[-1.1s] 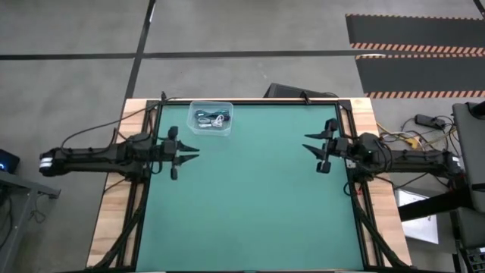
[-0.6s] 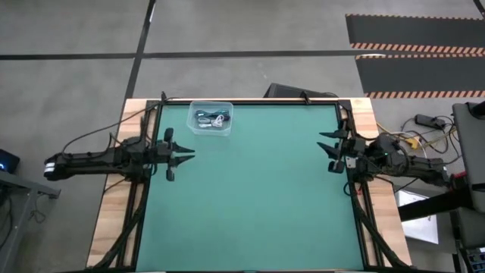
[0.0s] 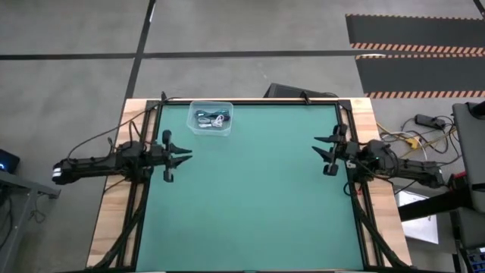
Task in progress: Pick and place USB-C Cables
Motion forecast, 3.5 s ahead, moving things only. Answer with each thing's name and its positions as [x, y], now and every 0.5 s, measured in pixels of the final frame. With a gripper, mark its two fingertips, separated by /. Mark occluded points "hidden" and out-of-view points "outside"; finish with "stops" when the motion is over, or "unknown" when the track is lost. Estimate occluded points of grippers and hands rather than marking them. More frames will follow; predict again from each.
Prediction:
robot's right gripper: [310, 147]/[311, 141] [307, 153]/[308, 147] [305, 155]/[306, 149] [307, 158]/[307, 152] [312, 137]/[315, 133] stops

